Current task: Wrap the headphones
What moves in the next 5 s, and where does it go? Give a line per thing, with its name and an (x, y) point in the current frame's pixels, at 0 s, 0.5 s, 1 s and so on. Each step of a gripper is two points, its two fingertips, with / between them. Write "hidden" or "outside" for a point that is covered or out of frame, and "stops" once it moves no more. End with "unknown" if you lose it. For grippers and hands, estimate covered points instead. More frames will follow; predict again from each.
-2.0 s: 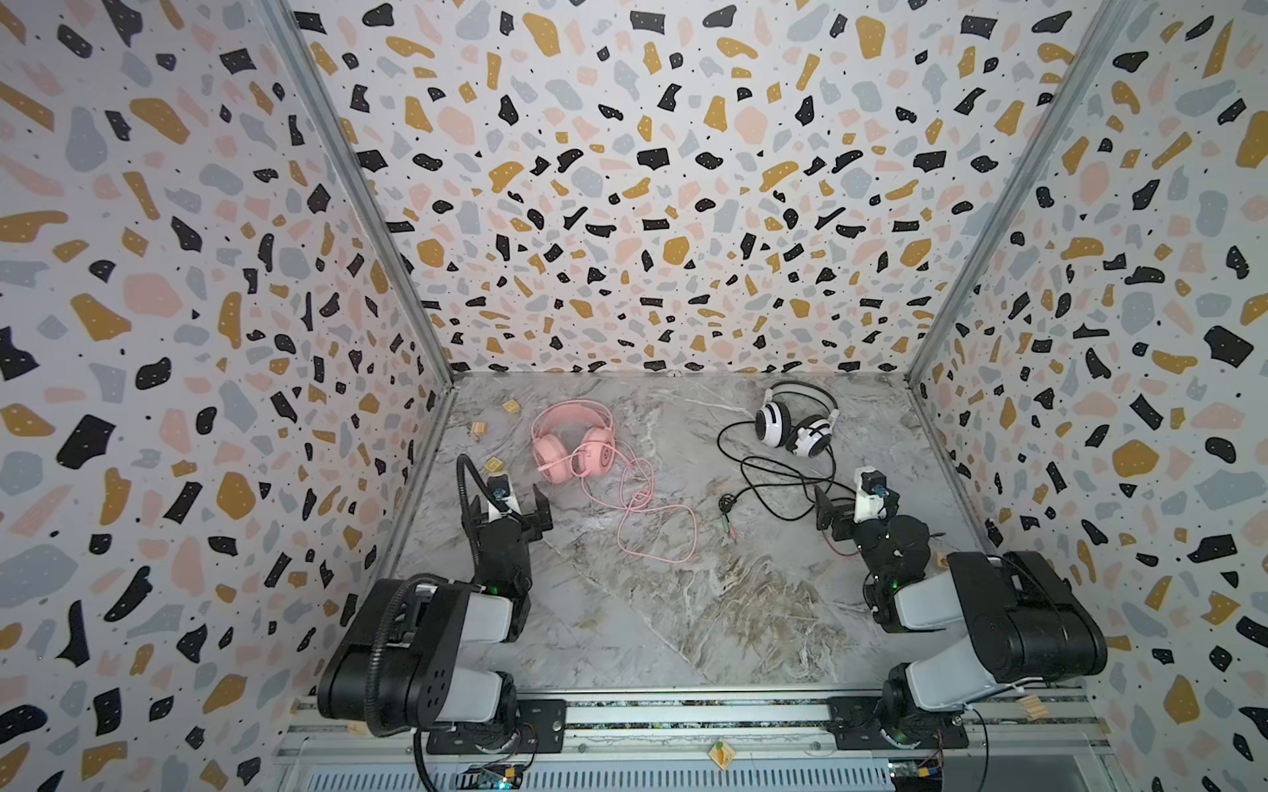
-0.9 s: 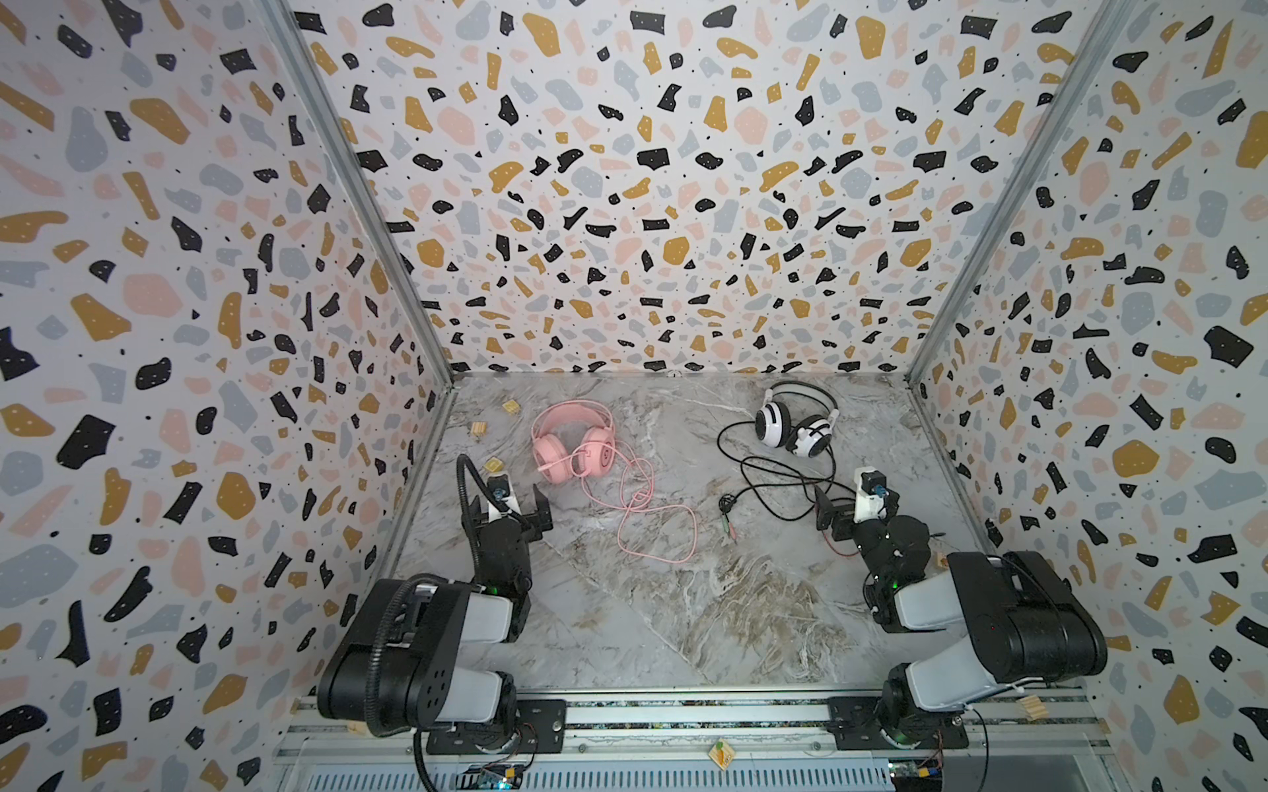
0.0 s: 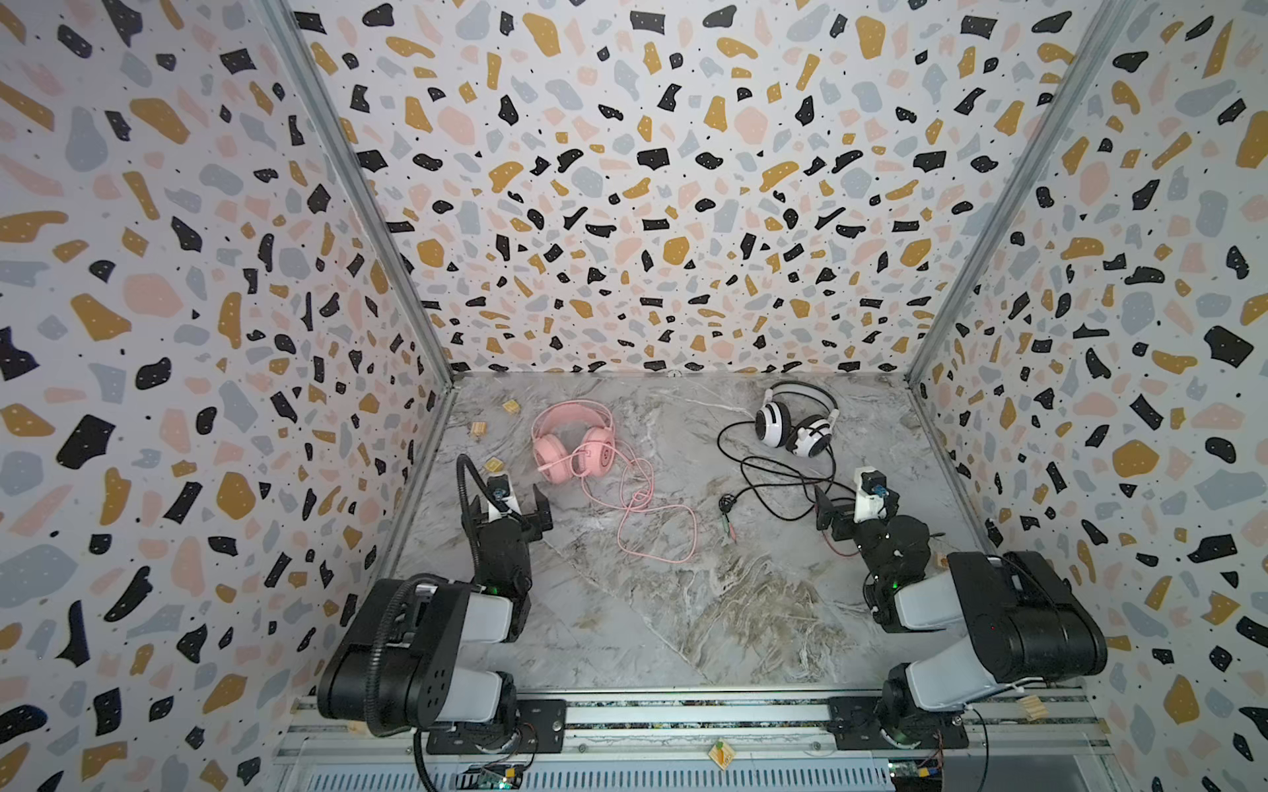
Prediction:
pink headphones with cable: (583, 453) (583, 453) (583, 453) (583, 453) (583, 453) (581, 455) (575, 457) (579, 461) (605, 469) (619, 476) (632, 507)
robot's left gripper: (481, 497)/(532, 488) (481, 497)/(532, 488) (458, 482)/(509, 460) (492, 483)/(537, 460) (498, 505)/(542, 482) (497, 508)/(540, 485) (495, 505)/(538, 482) (491, 508)/(535, 484) (488, 512)/(533, 488) (494, 514)/(538, 491) (509, 505)/(551, 488)
robot's right gripper: (819, 486)/(865, 478) (818, 485)/(865, 478) (833, 460)/(883, 461) (694, 449)/(727, 448) (591, 425)/(627, 424) (582, 431)/(617, 435) (572, 437)/(607, 445) (581, 441)/(609, 447) (629, 459)/(654, 458) (639, 466)/(657, 463) (643, 484)/(662, 476)

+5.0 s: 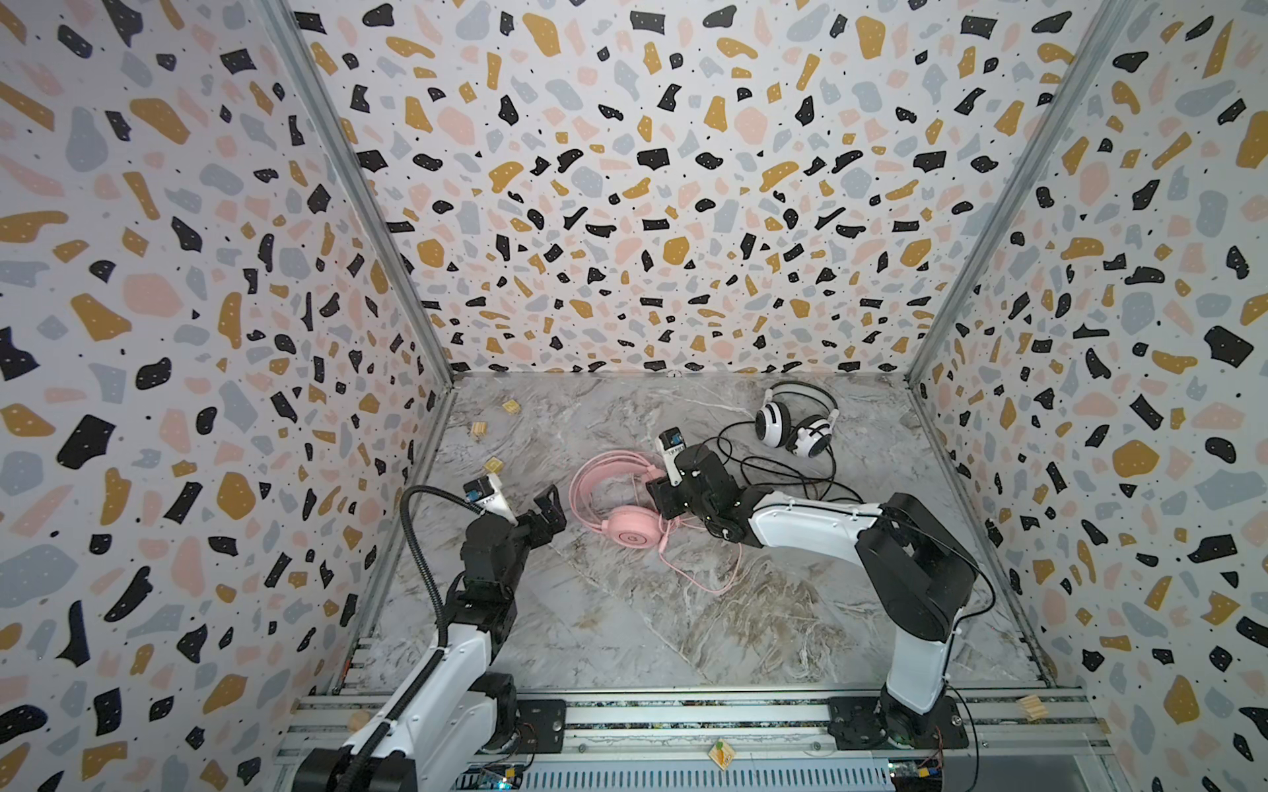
pink headphones with cable: (632, 507) (632, 513) (633, 511) (634, 511) (634, 511) (637, 515) (650, 527) (660, 532) stops
robot's left gripper: (509, 506)/(552, 488) (514, 516)/(556, 498) (503, 506)/(546, 487) (508, 516)/(551, 497) (509, 516)/(552, 497) (509, 518)/(552, 498) (515, 515)/(558, 496) (527, 502)/(570, 488) (568, 502)/(613, 499) (577, 492)/(627, 498) (593, 489)/(625, 496)
robot's right gripper: (645, 483)/(664, 476) (641, 483)/(669, 469) (648, 442)/(678, 430) (628, 468)/(657, 455) (637, 488)/(664, 474) (648, 492)/(662, 484) (662, 501)/(674, 493) (676, 504)/(688, 495) (677, 499)/(688, 490) (679, 503)/(691, 493) (678, 511)/(689, 501)

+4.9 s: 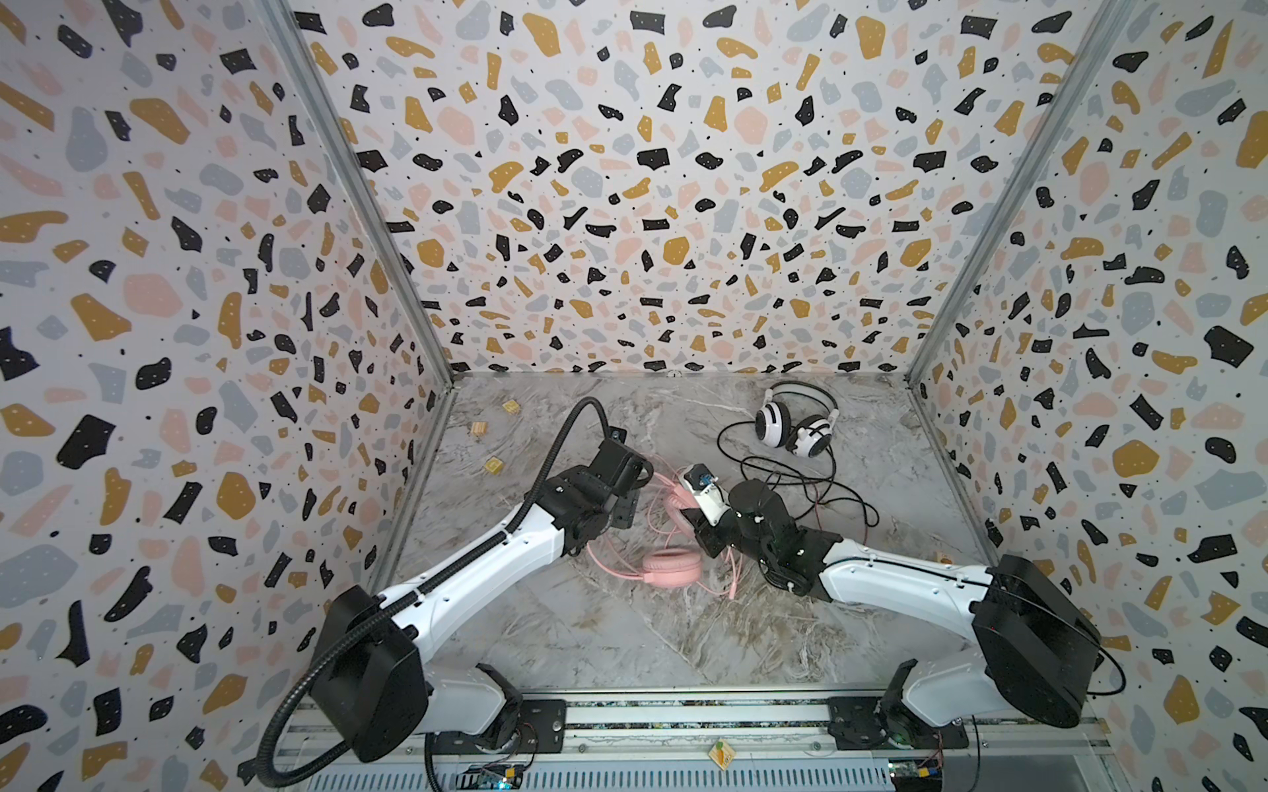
pink headphones with cable: (662, 537) (666, 535) (662, 521) (644, 503) (635, 478) (649, 495) (653, 500) (656, 503) (671, 508) (674, 513) (675, 519)
robot's left gripper: (589, 487)/(626, 495) (602, 492)/(610, 494) (602, 491)/(603, 492) (561, 481)/(563, 481) (537, 465)/(539, 465) (570, 466)/(572, 466) (577, 468)/(579, 469) (580, 473)/(581, 473) (602, 479)/(604, 480) (603, 479)/(604, 480) (602, 496)/(603, 497)
robot's right gripper: (677, 508)/(688, 498) (681, 510)/(692, 501) (682, 505)/(703, 486) (691, 501)/(715, 479) (720, 486)/(744, 470) (701, 498)/(720, 483) (682, 482)/(698, 467) (677, 478)/(694, 462) (669, 477)/(682, 461) (673, 465)/(676, 460) (705, 424)/(705, 423)

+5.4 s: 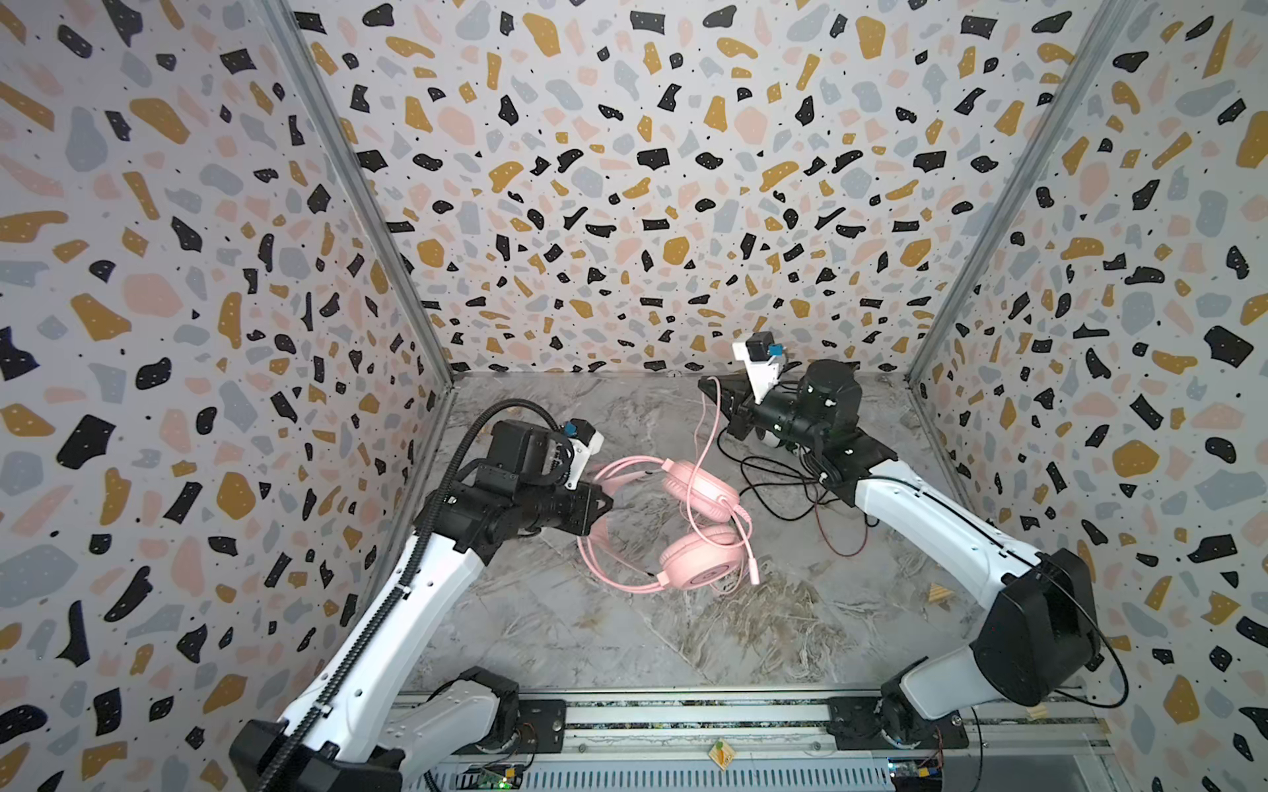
pink headphones with cable: (680, 527) (689, 529) (695, 514) (697, 493) (683, 457) (666, 418) (648, 378) (636, 372) (634, 402) (646, 382) (651, 388)
robot's left gripper: (613, 501)/(614, 502) (626, 501)/(628, 501) (634, 486)/(635, 486) (633, 461)/(634, 461) (632, 452)/(633, 453) (620, 432)/(622, 432) (567, 380)/(568, 380) (543, 381)/(545, 380) (542, 410)/(543, 409) (582, 423)/(584, 422) (564, 375)/(565, 375)
robot's right gripper: (699, 386)/(700, 385) (665, 420)/(665, 419) (659, 461)/(664, 456) (652, 475)/(661, 455) (653, 489)/(661, 469) (661, 500)/(662, 499) (682, 507)/(682, 507) (695, 513)/(695, 513) (684, 507)/(685, 507) (665, 502)/(665, 502) (669, 528)/(669, 527)

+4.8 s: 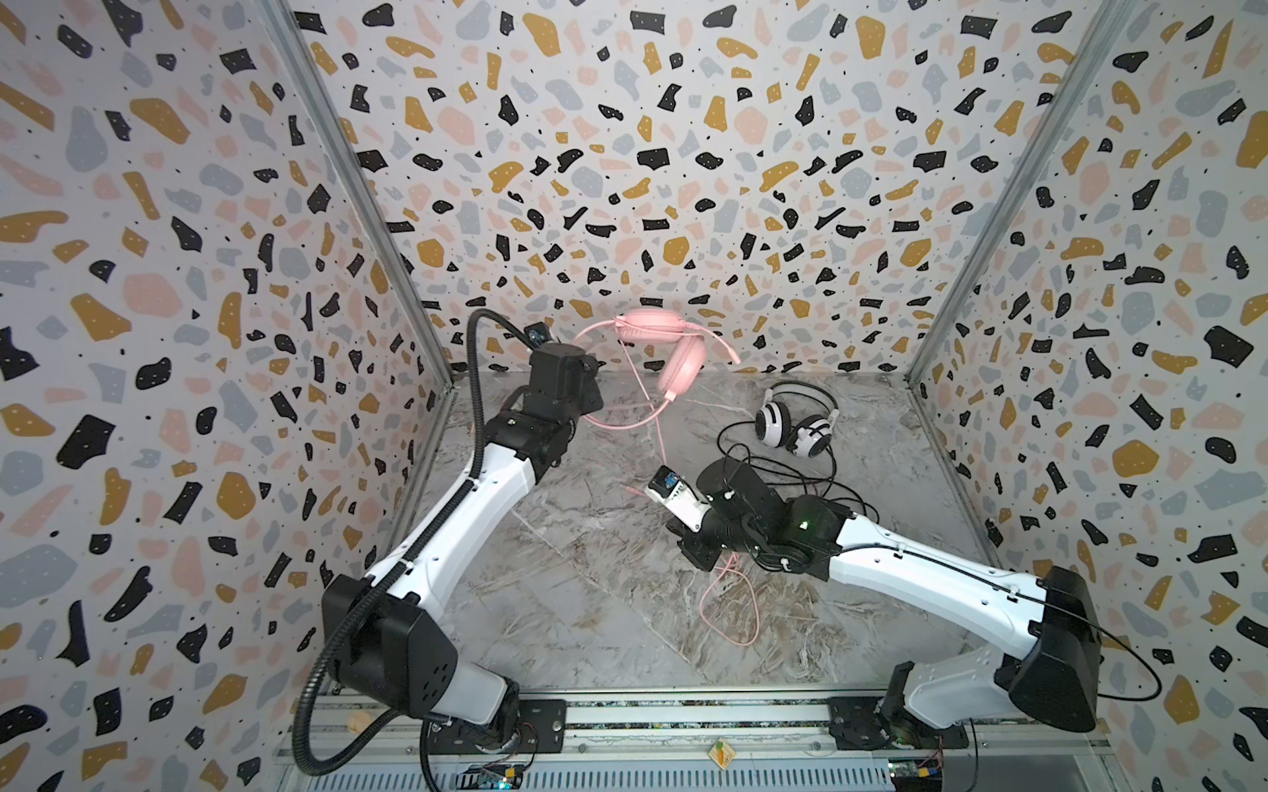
pink headphones with cable: (654, 370) (648, 416) (650, 451) (654, 453) (656, 495) (654, 462) (652, 428) (652, 411) (652, 397) (646, 384) (623, 362)
robot's left gripper: (570, 378)/(571, 378) (561, 418)/(562, 418) (558, 443)/(559, 443) (562, 441)/(564, 441) (578, 462)/(580, 462) (568, 455)/(570, 455) (556, 399)/(558, 399) (549, 382)/(551, 383) (555, 376)/(557, 376) (548, 357)/(550, 357) (519, 351)/(520, 350)
robot's right gripper: (664, 528)/(664, 528) (688, 501)/(688, 501) (701, 474)/(701, 474) (701, 445)/(702, 444) (675, 440)/(682, 432) (736, 465)/(753, 453) (734, 553)/(756, 544) (701, 571)/(721, 556) (696, 538)/(716, 523) (693, 541)/(706, 530) (698, 544)/(698, 543)

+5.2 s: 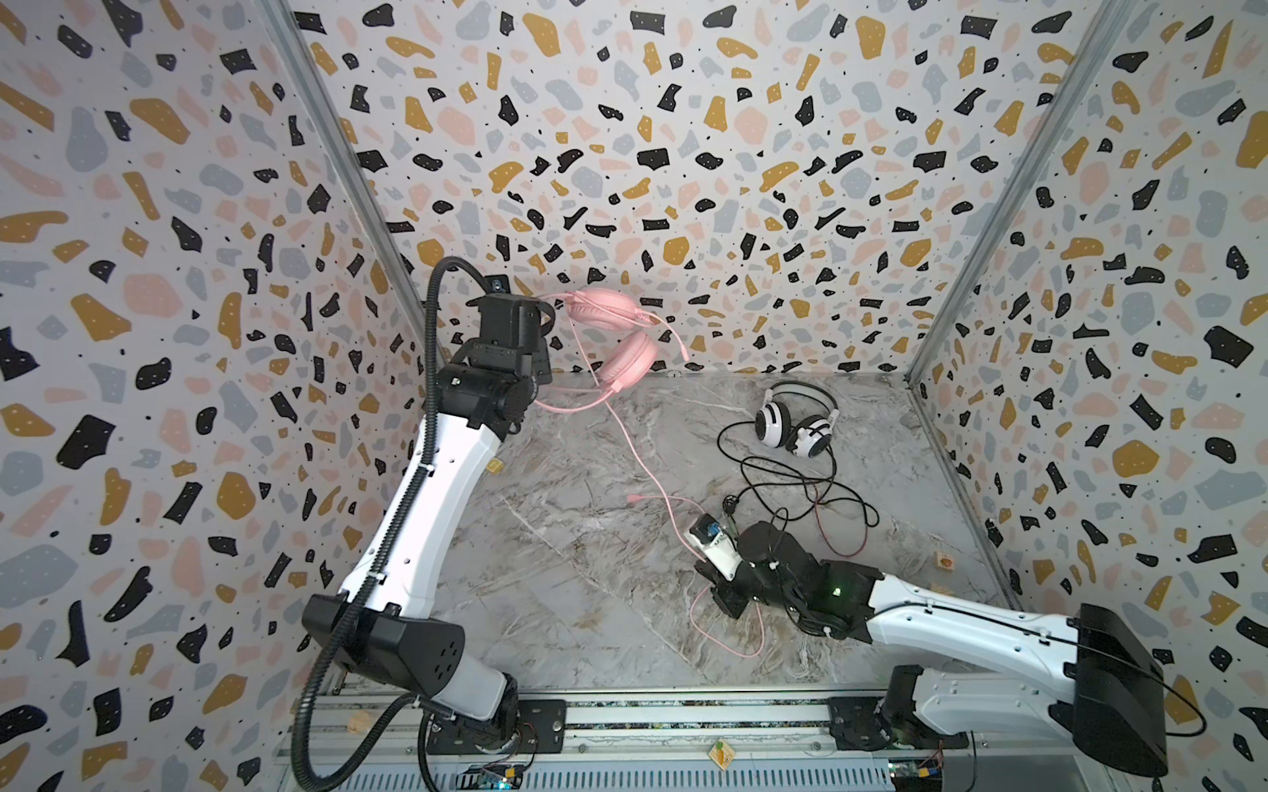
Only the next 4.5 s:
pink headphones with cable: (610, 350) (643, 419) (674, 495) (685, 533) (703, 516) (720, 498) (722, 460) (696, 405) (664, 346) (648, 307)
robot's left gripper: (512, 350)/(514, 350) (534, 404)/(535, 404) (593, 445)/(594, 446) (617, 477)/(618, 478) (635, 467)/(636, 468) (645, 437)/(646, 438) (643, 409)/(645, 410) (581, 347)/(583, 347) (578, 332)/(580, 332) (574, 313)/(576, 313)
robot's right gripper: (694, 565)/(694, 564) (707, 527)/(707, 526) (743, 437)/(744, 436) (712, 411)/(713, 410) (709, 428)/(710, 426) (689, 457)/(697, 444) (668, 503)/(671, 497) (677, 547)/(679, 543) (672, 539)/(679, 528) (619, 536)/(630, 522)

